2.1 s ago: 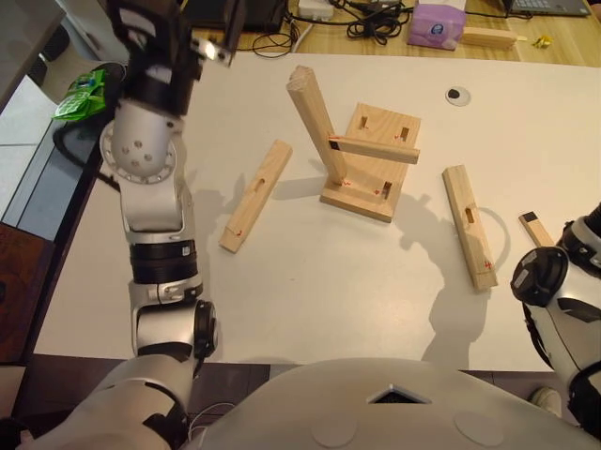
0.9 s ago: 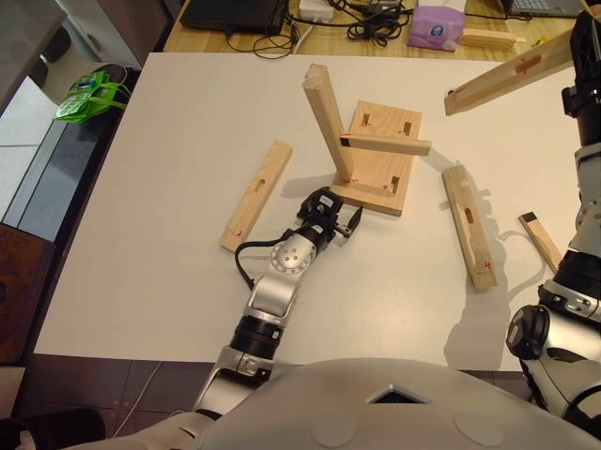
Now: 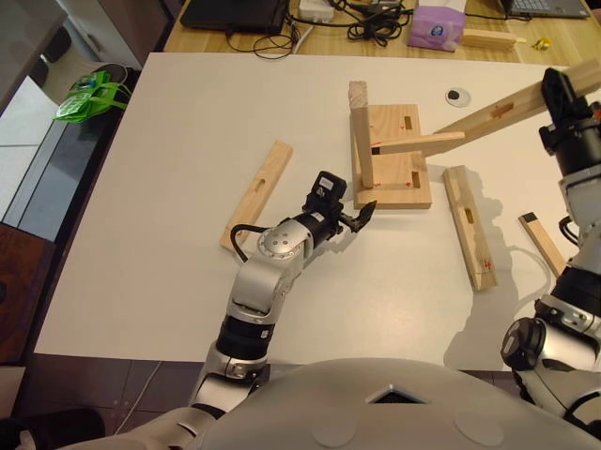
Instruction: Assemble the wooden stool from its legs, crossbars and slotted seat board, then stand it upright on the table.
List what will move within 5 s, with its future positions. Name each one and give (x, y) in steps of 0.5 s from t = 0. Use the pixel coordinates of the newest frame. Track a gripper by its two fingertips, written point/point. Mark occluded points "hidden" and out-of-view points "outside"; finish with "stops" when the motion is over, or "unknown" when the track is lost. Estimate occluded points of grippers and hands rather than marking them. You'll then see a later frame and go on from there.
wooden leg: (362, 136) (357, 134) (353, 133) (349, 131) (345, 129) (357, 131) (379, 134) (379, 131) (374, 127) (368, 128) (368, 128)
black-tipped wooden crossbar: (418, 143) (413, 143) (408, 142) (404, 142) (401, 141) (412, 138) (430, 134) (429, 131) (425, 126) (420, 126) (420, 126)
wooden leg: (512, 110) (506, 121) (500, 132) (494, 143) (488, 140) (487, 135) (491, 129) (491, 126) (486, 124) (479, 122) (479, 121)
left gripper: (342, 180)/(377, 201) (341, 180)/(375, 200) (340, 181)/(374, 200) (339, 181)/(373, 200) (339, 180)/(373, 197) (339, 179)/(373, 196) (339, 176)/(373, 192) (339, 148)/(377, 167) (341, 96)/(387, 124) (354, 81)/(399, 107) (357, 85)/(397, 106)
right gripper: (548, 69)/(569, 75) (540, 82)/(560, 88) (532, 94)/(552, 101) (524, 107)/(543, 114) (515, 103)/(535, 110) (507, 98)/(528, 105) (506, 93)/(527, 100) (505, 90)/(526, 97) (499, 88)/(520, 94) (488, 87)/(510, 93) (489, 84)/(511, 90)

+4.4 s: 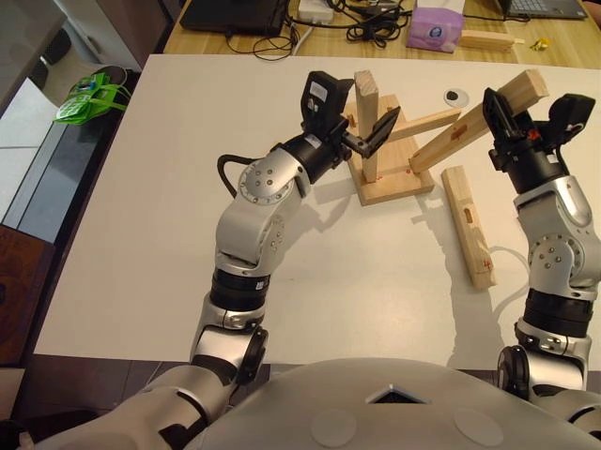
wooden leg: (479, 123) (479, 121) (479, 119) (476, 116) (470, 112) (468, 112) (469, 113) (470, 114) (473, 114) (472, 114) (478, 108)
left gripper: (354, 80)/(400, 107) (356, 84)/(397, 106) (358, 89)/(394, 105) (361, 92)/(393, 105) (363, 94)/(396, 106) (362, 94)/(395, 107) (363, 97)/(396, 109) (366, 98)/(398, 111) (369, 99)/(401, 111) stops
right gripper: (488, 88)/(510, 94) (489, 85)/(511, 91) (490, 82)/(511, 88) (486, 77)/(509, 84) (477, 71)/(500, 79) (473, 73)/(496, 79) (473, 75)/(497, 81) (474, 77)/(498, 83) (476, 78)/(500, 83) (472, 79)/(501, 83) (473, 82)/(518, 82)

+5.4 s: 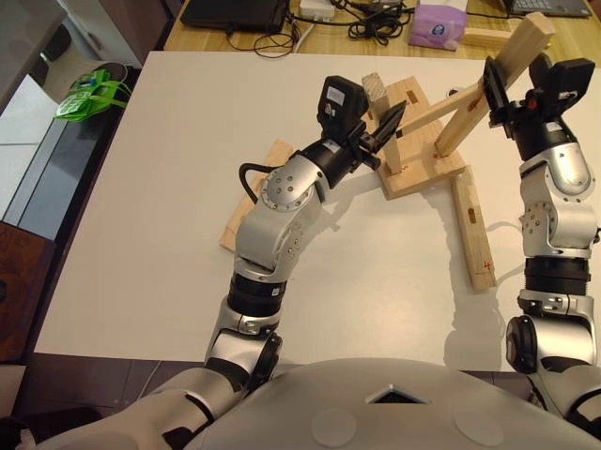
slotted wooden seat board: (412, 137) (393, 146) stops
black-tipped wooden crossbar: (438, 112) (430, 122) (431, 124) (431, 125) (431, 127) (429, 131) stops
wooden leg: (493, 87) (477, 110) (481, 113) stops
left gripper: (371, 90)/(406, 101) (371, 91)/(404, 102) (372, 92)/(406, 103) (373, 92)/(406, 103) (372, 93)/(405, 104) (371, 95)/(404, 105) (372, 95)/(405, 106) (370, 96)/(403, 107) (369, 93)/(404, 106) (366, 86)/(404, 102) (361, 69)/(403, 86)
right gripper: (489, 57)/(540, 54) (475, 82)/(513, 87) (484, 77)/(524, 76) (492, 50)/(542, 31) (467, 31)/(501, 24) (435, 119)/(442, 118) (440, 106)/(449, 105) (434, 111)/(442, 110) (433, 110)/(441, 108) (438, 103)/(446, 101) (479, 57)/(490, 56)

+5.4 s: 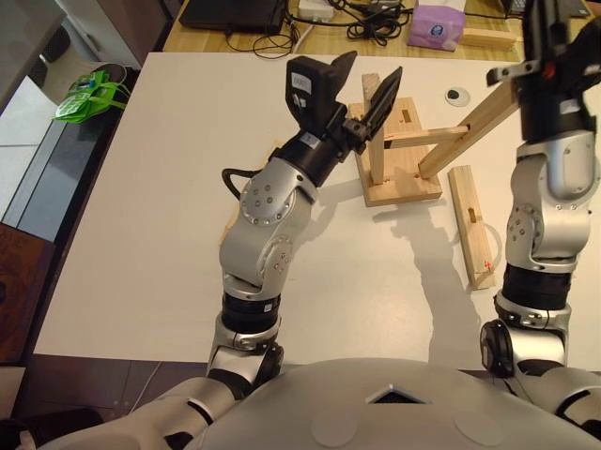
slotted wooden seat board: (393, 150) (395, 148) (400, 139) (398, 140) (398, 140) (398, 140) (400, 137) (400, 137) (398, 136) (395, 136) (387, 137)
wooden leg: (375, 129) (373, 126) (364, 110) (364, 109) (364, 109) (364, 109) (364, 103) (366, 101) (363, 99) (356, 96) (338, 90)
black-tipped wooden crossbar: (426, 137) (424, 134) (415, 125) (415, 126) (414, 127) (415, 127) (414, 122) (416, 121) (412, 120) (405, 119) (382, 118)
wooden leg: (483, 120) (481, 120) (472, 119) (472, 122) (472, 122) (472, 122) (471, 118) (472, 117) (467, 117) (459, 118) (432, 123)
left gripper: (356, 52)/(402, 67) (313, 2)/(367, 6) (307, 10)/(358, 13) (285, 18)/(334, 20) (268, 47)/(314, 43) (281, 47)/(326, 45) (286, 48)/(331, 47) (280, 48)/(324, 47) (274, 50)/(317, 48) (270, 51)/(313, 49) (244, 53)/(285, 45)
right gripper: (532, 0)/(547, 0) outside (547, 0)/(556, 0) outside (470, 175)/(474, 171) (398, 170)/(402, 166) (370, 166)/(375, 163) (412, 189)/(415, 185) (438, 184)/(440, 181) (447, 157)/(450, 153) (429, 145)/(431, 141)

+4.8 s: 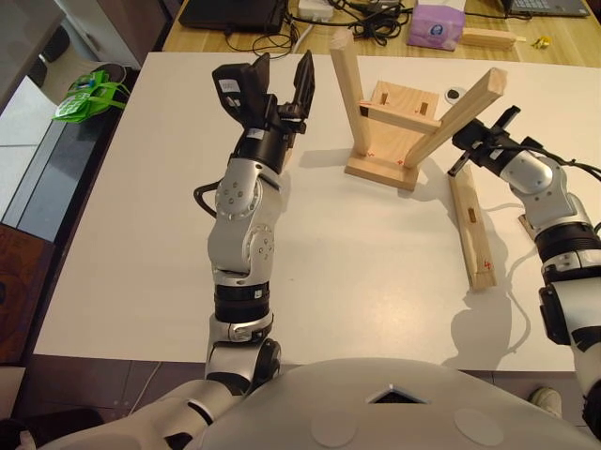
slotted wooden seat board: (393, 135) (377, 141) (367, 144) (366, 141) (365, 141) (364, 140) (364, 140) (367, 142) (379, 156) (379, 156) (376, 161)
wooden leg: (351, 95) (317, 82) (304, 72) (305, 68) (306, 67) (311, 57) (321, 50) (321, 53) (320, 71) stops
black-tipped wooden crossbar: (400, 118) (356, 118) (325, 107) (325, 102) (324, 101) (319, 91) (316, 81) (324, 79) (362, 68) (363, 67) (366, 71)
wooden leg: (454, 118) (397, 131) (349, 133) (350, 127) (347, 127) (328, 120) (309, 107) (324, 98) (399, 52) (401, 52) (406, 57)
left gripper: (268, 53)/(310, 50) (209, 53)/(249, 38) (208, 53)/(247, 39) (203, 57)/(241, 43) (204, 58)/(241, 43) (203, 57)/(240, 41) (199, 62)/(235, 45) (193, 63)/(228, 45) (189, 63)/(224, 45) stops
right gripper: (453, 141)/(455, 137) (393, 152)/(395, 148) (354, 159)/(356, 155) (412, 124)/(414, 120) (410, 143)/(411, 139) (408, 157)/(408, 153) (389, 170)/(388, 167) (399, 149)/(398, 146) (393, 197)/(391, 194) (384, 168)/(384, 164) (394, 175)/(394, 171)

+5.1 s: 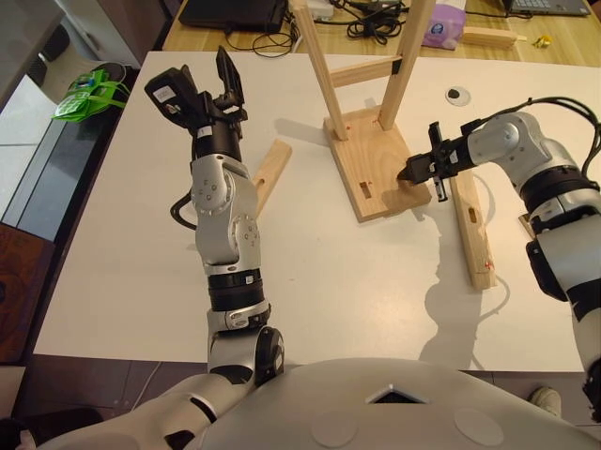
black-tipped wooden crossbar: (547, 247) (547, 247) (547, 247) (546, 247) (545, 247) (543, 247) (545, 203) (505, 108) (430, 40) (396, 60) (362, 80)
left gripper: (186, 65)/(221, 45) (181, 59)/(218, 40) (192, 93)/(231, 81) (194, 107)/(234, 96) (189, 106)/(230, 95) (185, 106)/(225, 93) (146, 67)/(192, 50) (204, 17)/(240, 6) (353, 10)/(367, 17) (367, 34)/(380, 50) (380, 58)/(393, 82)
right gripper: (397, 179)/(396, 175) (389, 165)/(389, 162) (503, 201)/(517, 187) (547, 226)/(567, 209) (546, 244)/(565, 228) (544, 261)/(562, 247) (550, 224)/(566, 210) (526, 113)/(538, 98) (465, 18)/(469, 5) (426, 32)/(419, 19) (387, 45)/(370, 32)

